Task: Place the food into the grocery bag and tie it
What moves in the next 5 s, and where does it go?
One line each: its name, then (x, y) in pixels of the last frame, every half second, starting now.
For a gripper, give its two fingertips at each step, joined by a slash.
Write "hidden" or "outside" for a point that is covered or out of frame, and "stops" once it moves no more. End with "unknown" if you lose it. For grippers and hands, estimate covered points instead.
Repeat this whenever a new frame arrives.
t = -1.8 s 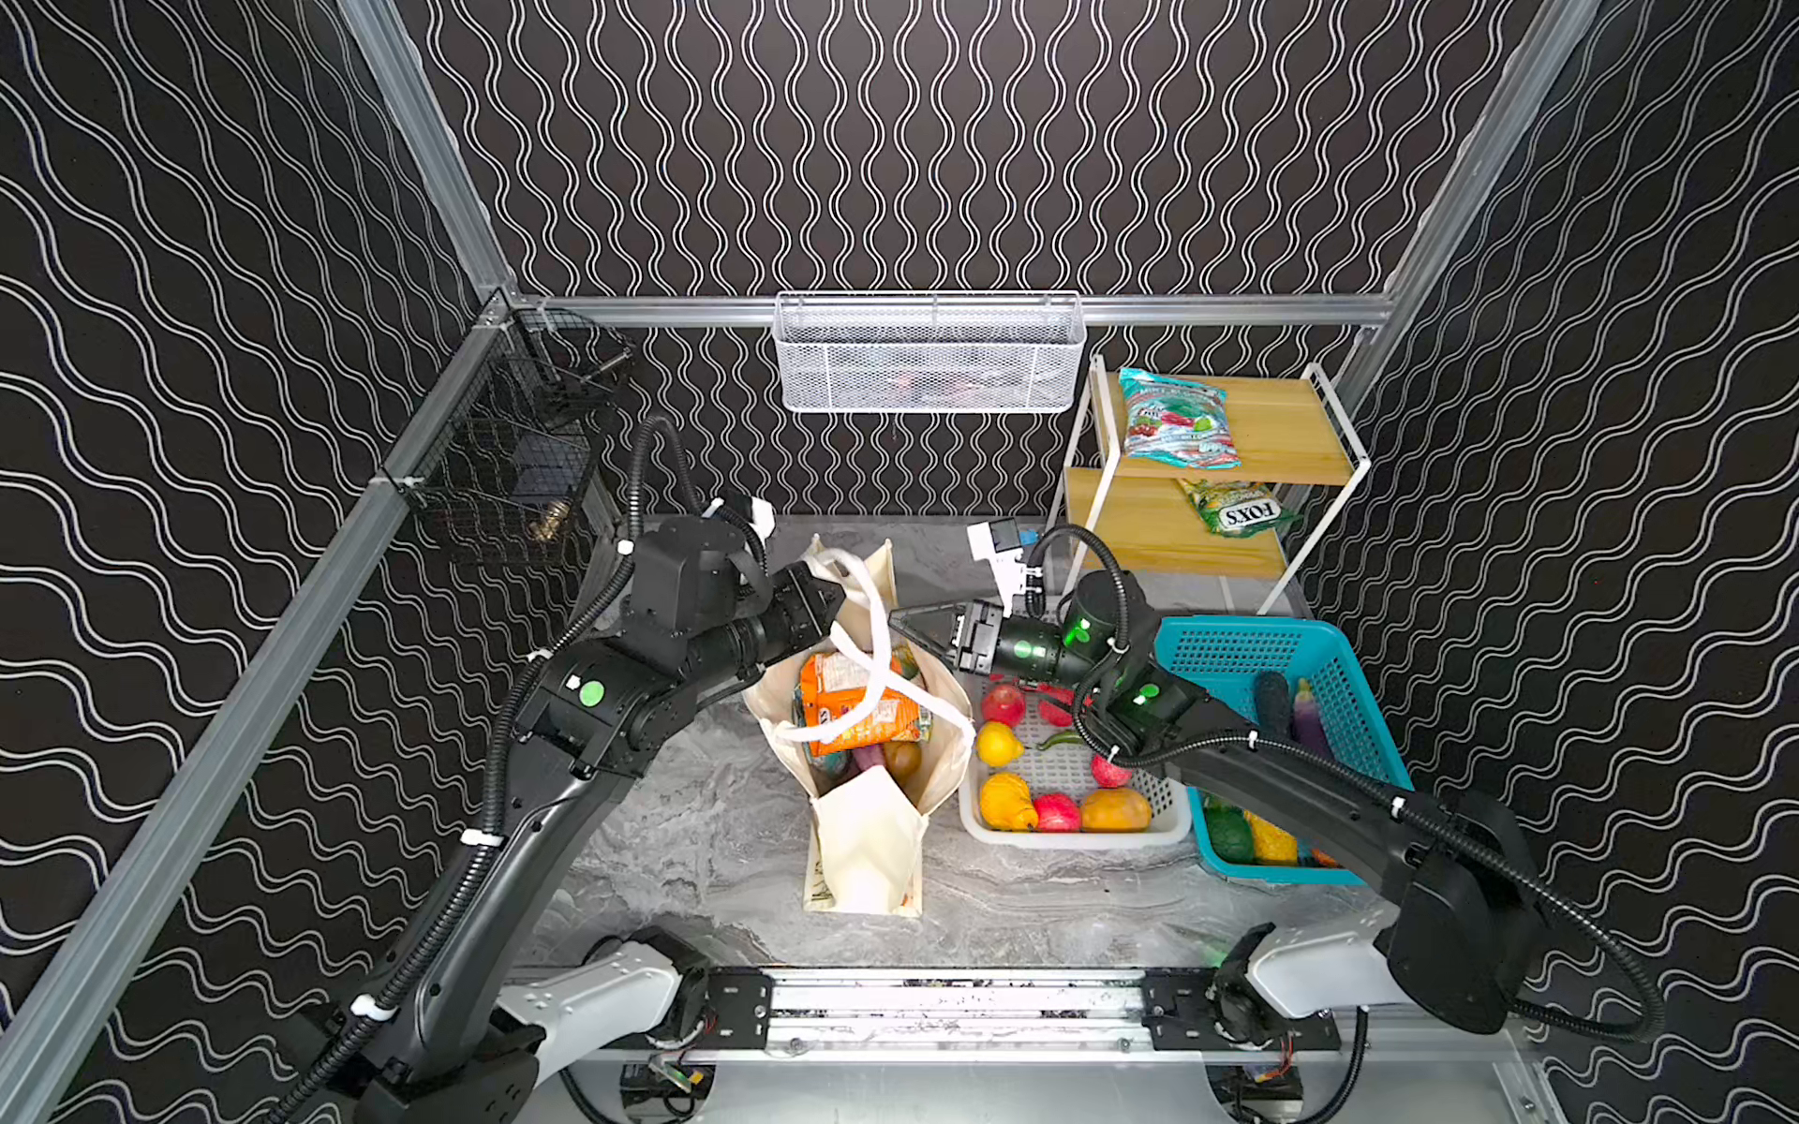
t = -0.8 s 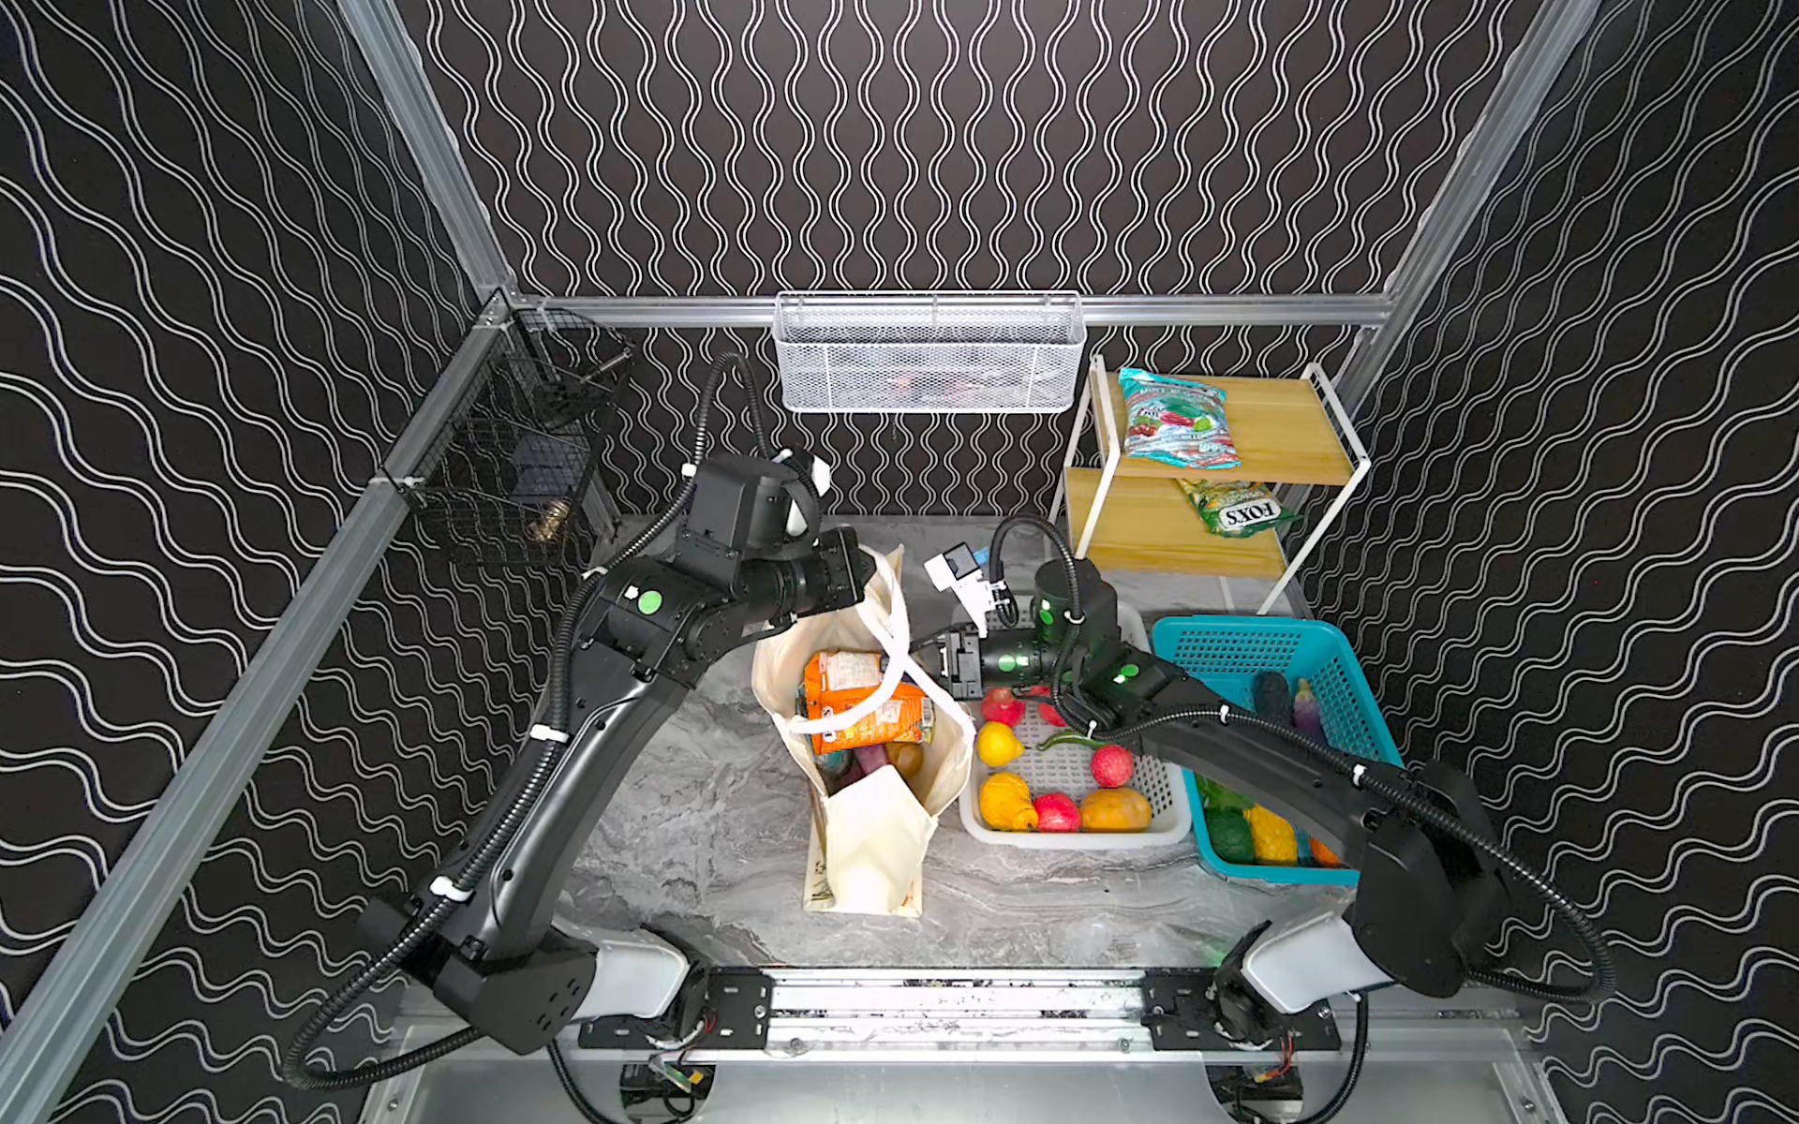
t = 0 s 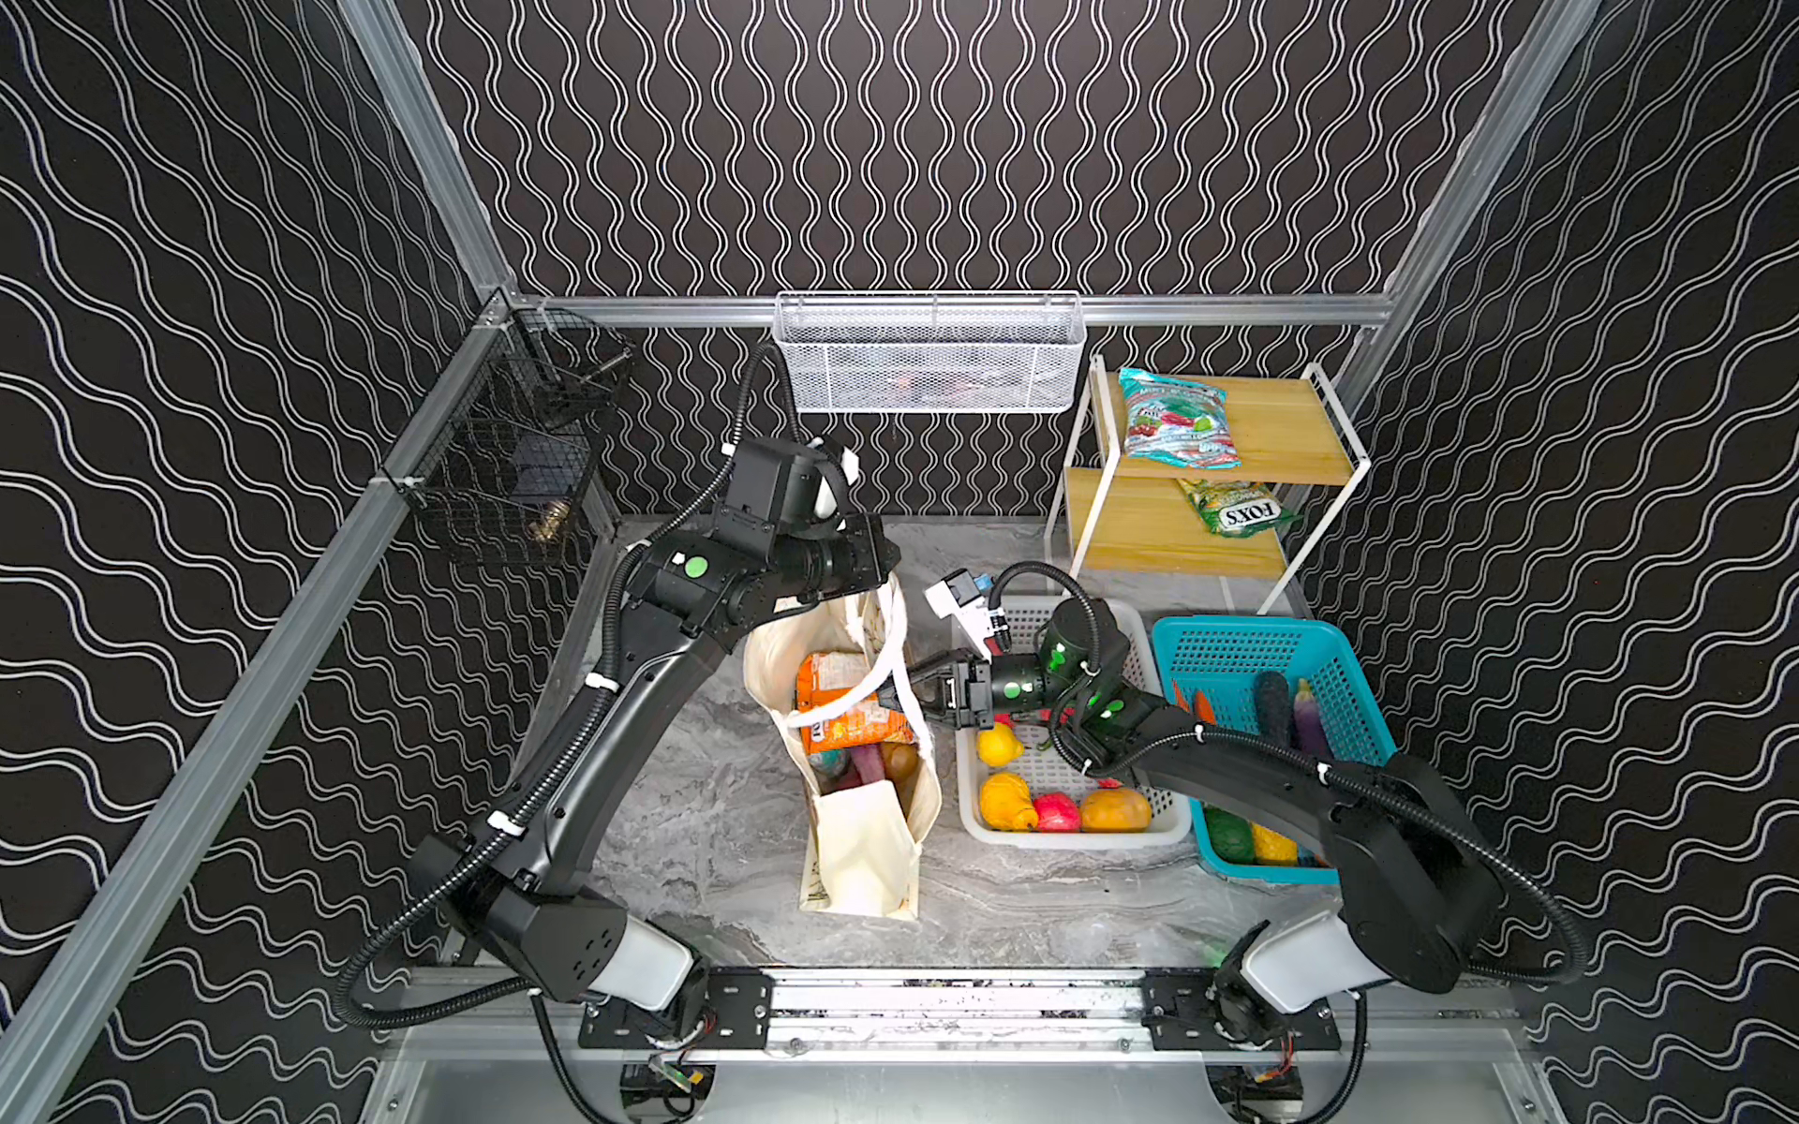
cream printed tote bag: (849, 742) (837, 748) (832, 753) (826, 759) (817, 763) (810, 766) (814, 769) (825, 768) (826, 767) (844, 760) (858, 751)
robot's left gripper: (891, 553)/(895, 552) (888, 568)/(891, 567) (886, 572)/(889, 571) (886, 581)/(889, 580) (889, 587)/(892, 585) (889, 590)/(892, 589) (887, 590)/(890, 588) (871, 595)/(875, 594) (856, 596)/(860, 595) (831, 610)/(835, 609) (817, 630)/(821, 629)
robot's right gripper: (882, 701)/(879, 692) (877, 701)/(868, 687) (867, 692)/(857, 669) (853, 689)/(842, 657) (838, 681)/(832, 641) (816, 669)/(818, 624) (812, 651)/(814, 635) (853, 665)/(853, 661) (861, 694)/(861, 690) (883, 691)/(885, 687) (918, 681)/(921, 678)

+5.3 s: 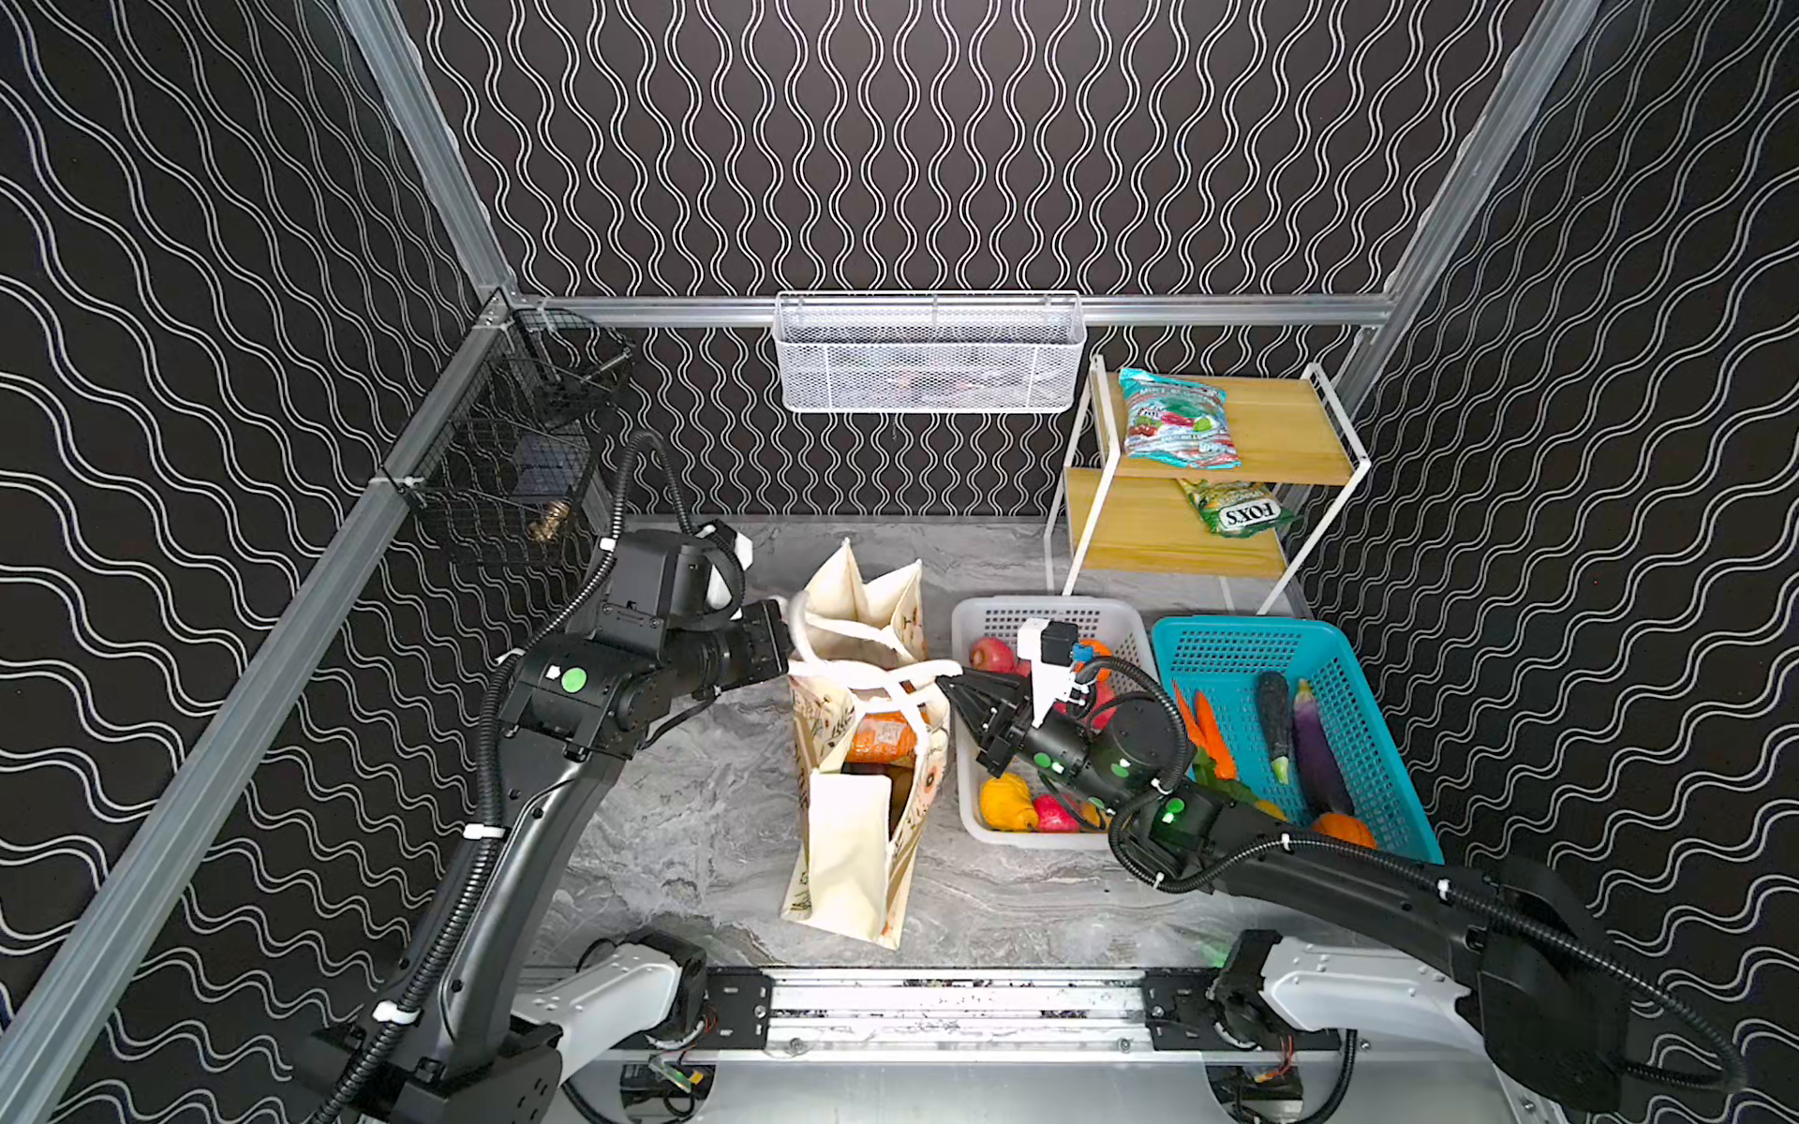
cream printed tote bag: (863, 745) (868, 742) (869, 742) (865, 739) (851, 726) (818, 688) (826, 697) stops
robot's left gripper: (789, 637)/(794, 636) (759, 630)/(763, 629) (747, 634)/(752, 632) (733, 636)/(737, 634) (691, 636)/(696, 634) (666, 636)/(670, 634) (669, 646)/(673, 644) (681, 658)/(686, 656) (681, 659)/(685, 657) (679, 661)/(683, 659) (658, 651)/(663, 649)
robot's right gripper: (943, 673)/(946, 670) (970, 648)/(973, 645) (980, 637)/(983, 635) (1006, 628)/(1009, 626) (976, 594)/(979, 591) (937, 534)/(940, 532) (950, 557)/(953, 555) (971, 586)/(973, 585) (978, 591)/(980, 590) (975, 587)/(978, 586) (960, 558)/(962, 556)

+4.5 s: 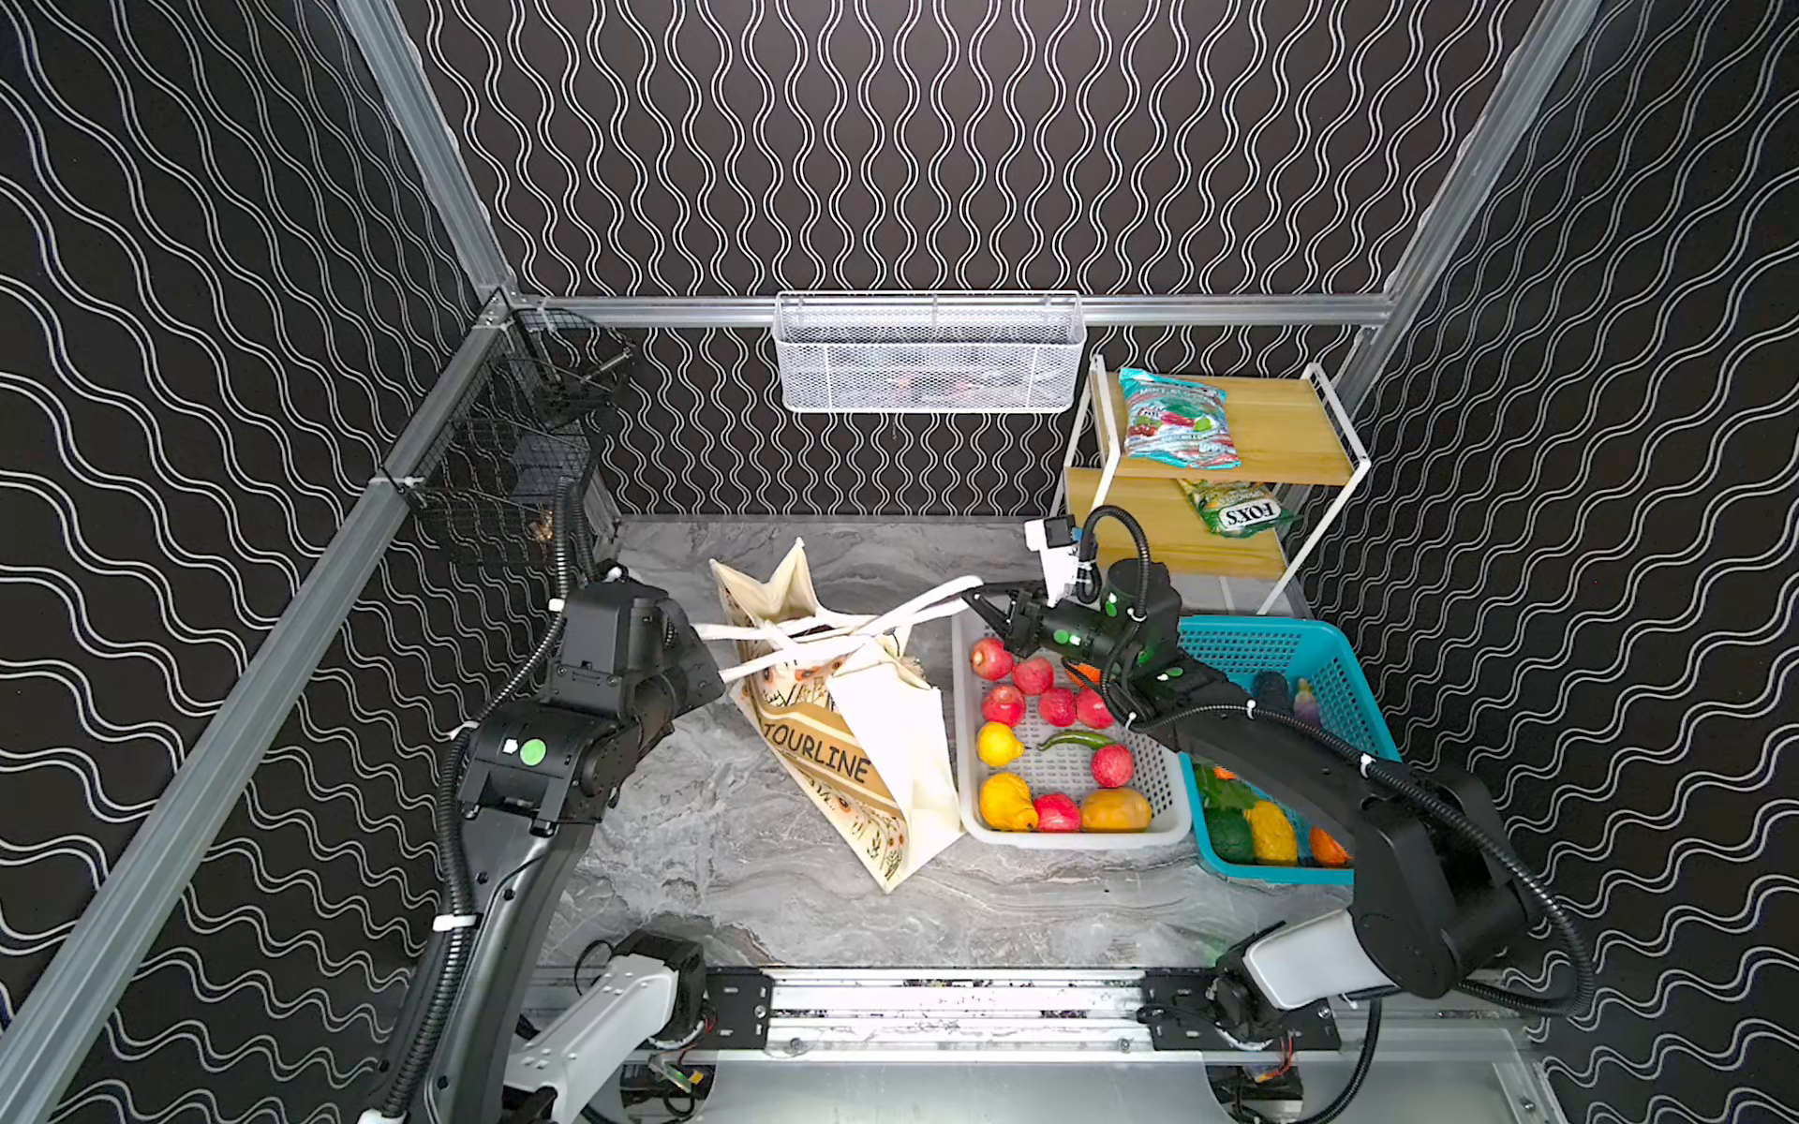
cream printed tote bag: (840, 714) (832, 707) (830, 704) (841, 710) (848, 718) (843, 717) (835, 714) (828, 711) (815, 700) stops
robot's right gripper: (975, 587)/(978, 586) (960, 558)/(962, 556) (954, 560)/(957, 558) (973, 577)/(975, 576) (983, 619)/(986, 618) (1012, 634)/(1014, 632) (975, 584)/(978, 582) (955, 573)/(957, 571) (936, 552)/(938, 550) stops

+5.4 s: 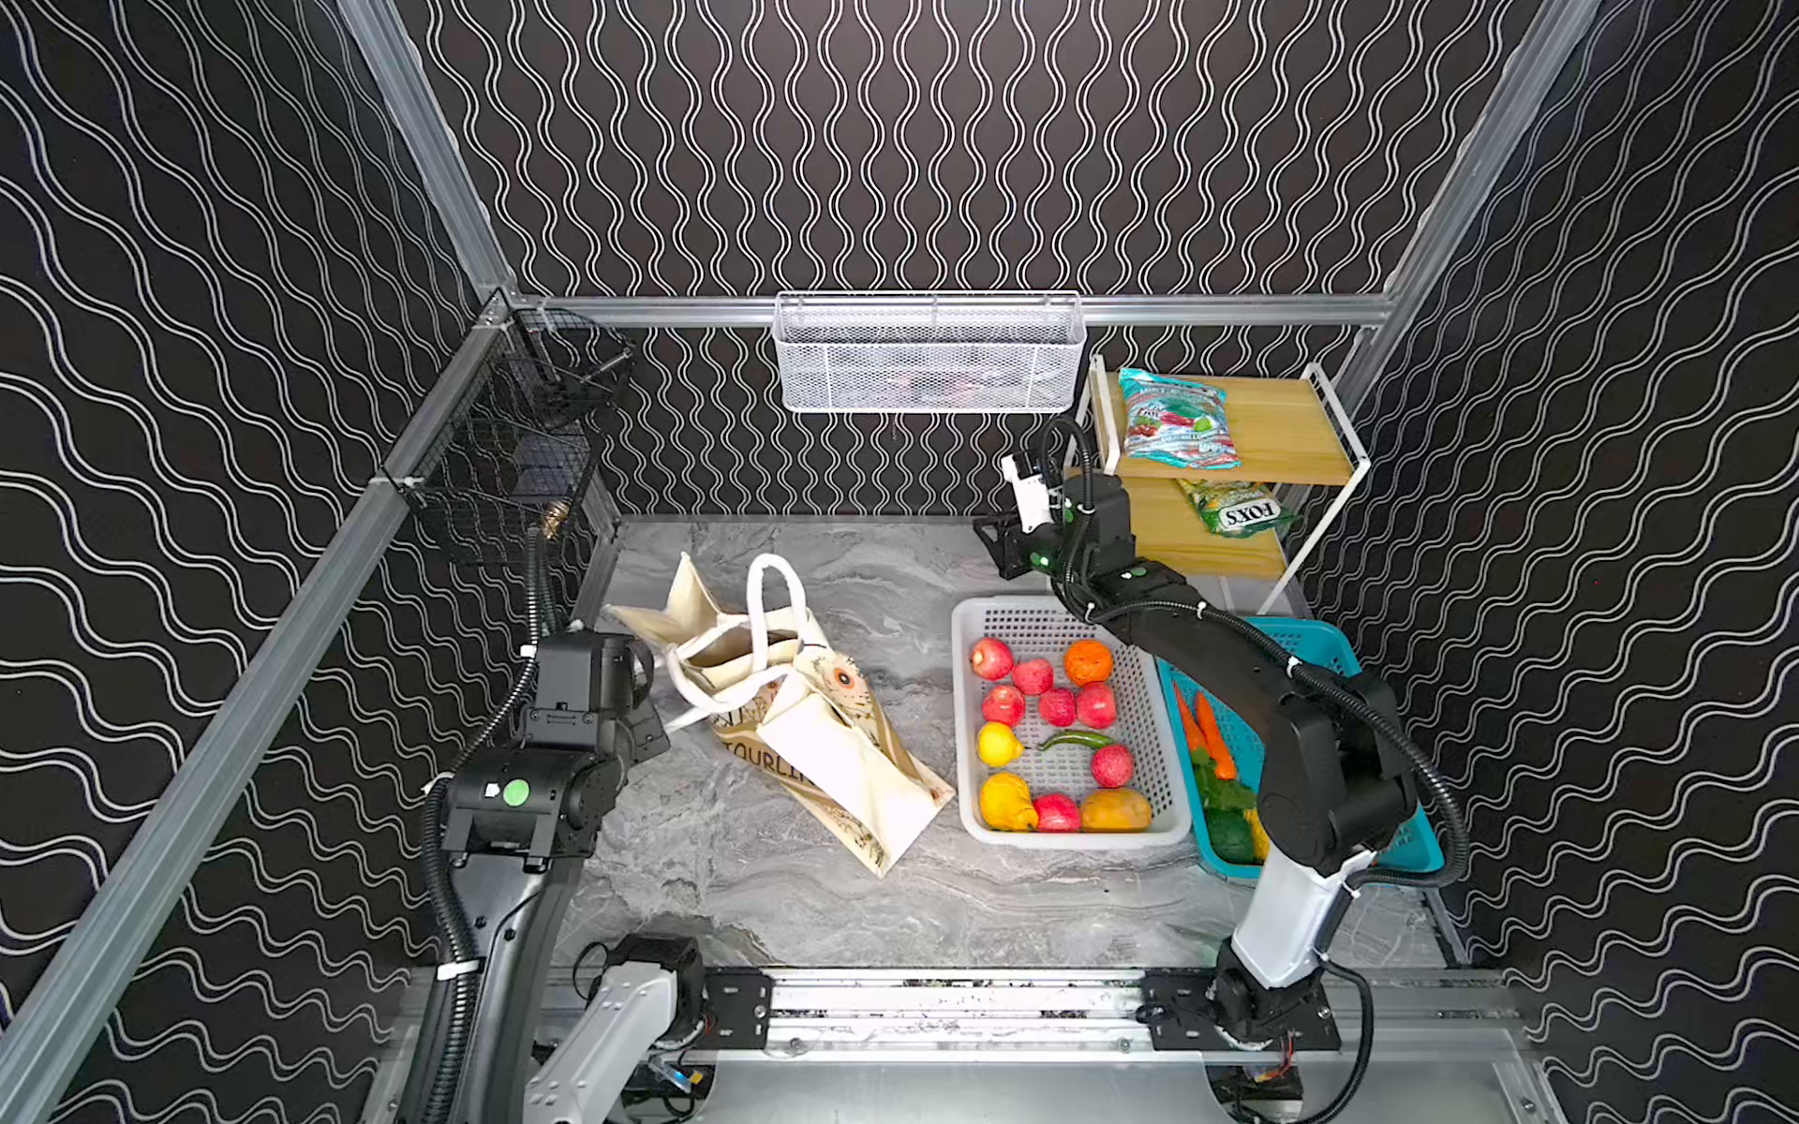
cream printed tote bag: (790, 711) (795, 711) (800, 709) (801, 707) (802, 705) (804, 702) (806, 700) (810, 700) (860, 680) stops
robot's left gripper: (605, 722)/(618, 716) (601, 722)/(635, 707) (645, 702)/(649, 700) (651, 699)/(656, 697) (659, 690)/(664, 688) (661, 687)/(666, 686) (667, 684)/(671, 682) (675, 675)/(679, 674) (693, 658)/(697, 657) (725, 647)/(728, 645) (739, 638)/(753, 633)
robot's right gripper: (978, 522)/(992, 516) (984, 507)/(1004, 499) (829, 578)/(848, 541) (825, 590)/(847, 549) (817, 568)/(842, 525) (801, 573)/(821, 541) (793, 576)/(820, 541) (834, 554)/(837, 551) (939, 545)/(942, 544) (937, 538)/(939, 536) (926, 535)/(942, 525)

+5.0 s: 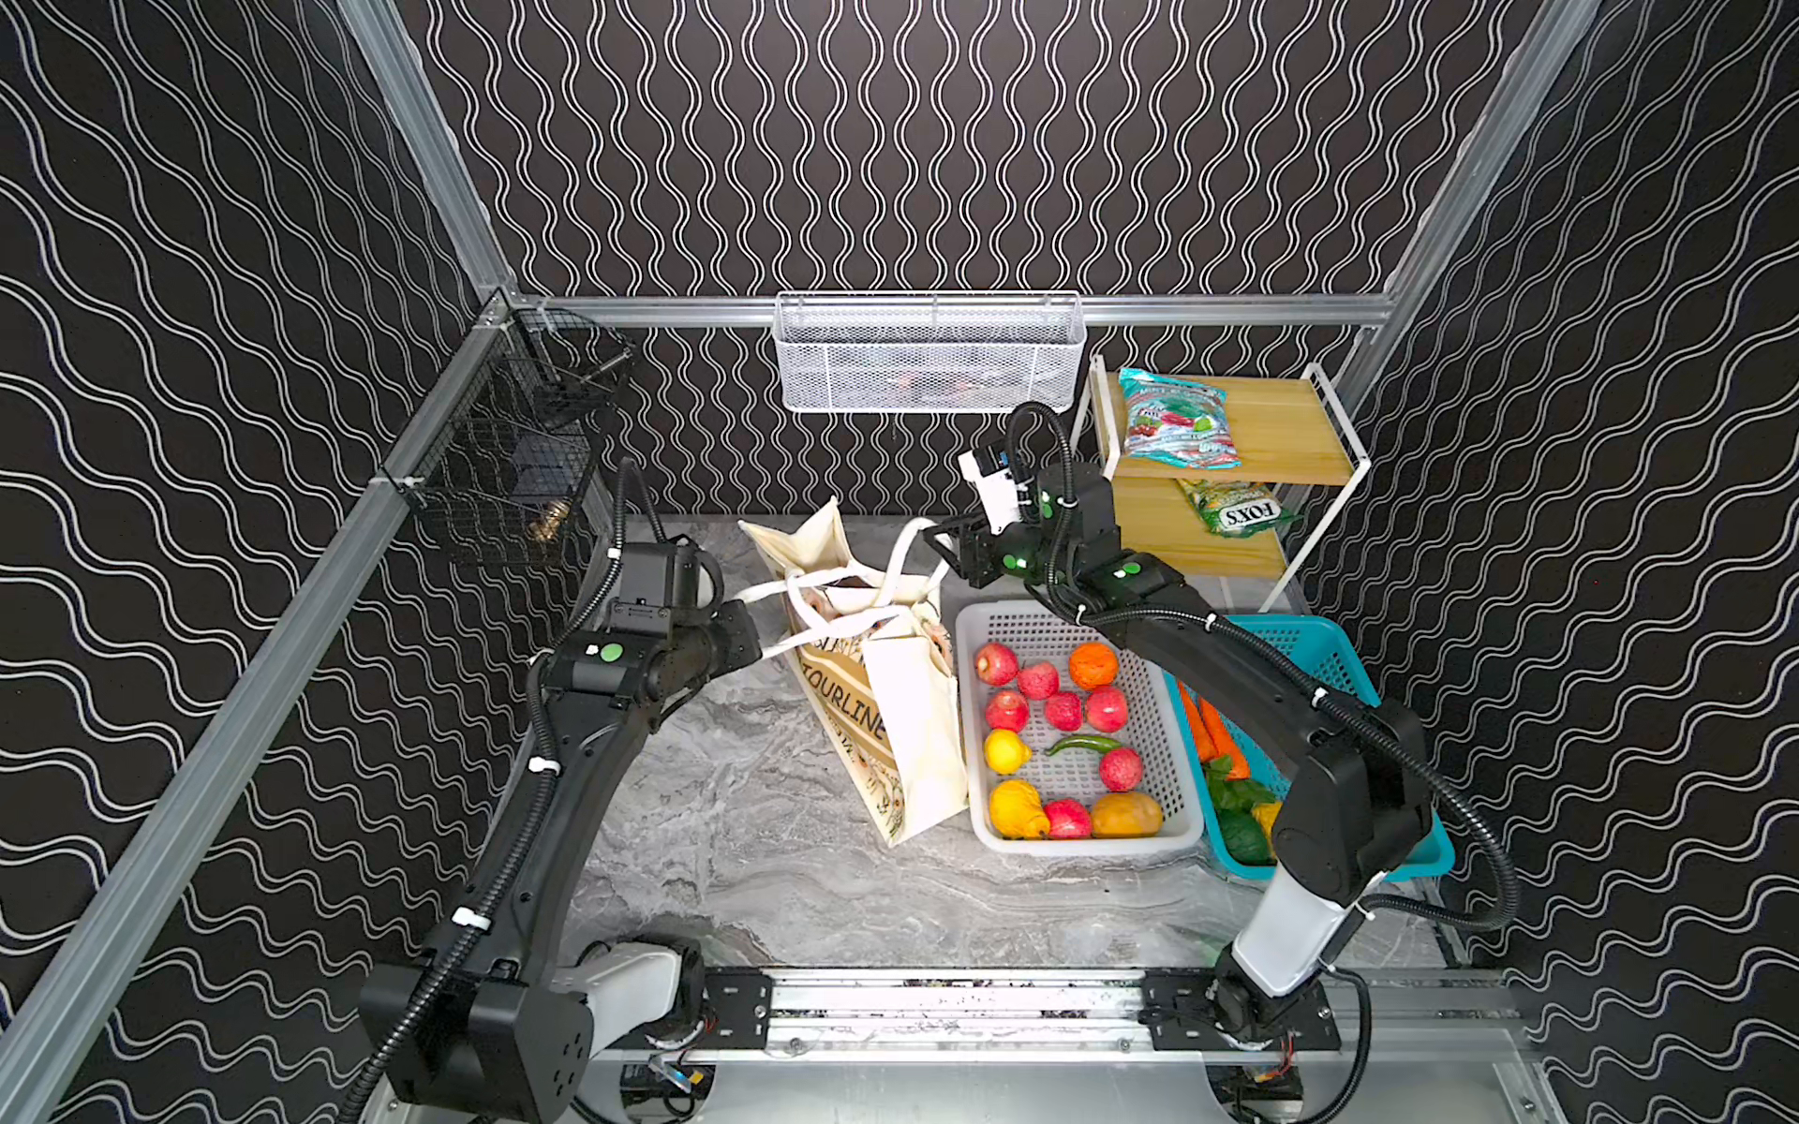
robot's left gripper: (739, 638)/(753, 633) (733, 631)/(761, 620) (713, 612)/(762, 594) (667, 604)/(724, 584) (606, 661)/(666, 636) (617, 702)/(671, 677) (614, 723)/(684, 688) (649, 712)/(719, 693) (678, 676)/(745, 671) stops
robot's right gripper: (926, 535)/(942, 525) (926, 533)/(953, 515) (927, 531)/(965, 504) (972, 539)/(1020, 506) (1124, 603)/(1188, 596) (1201, 655)/(1277, 670) (1197, 665)/(1268, 684) (1190, 655)/(1261, 670) stops

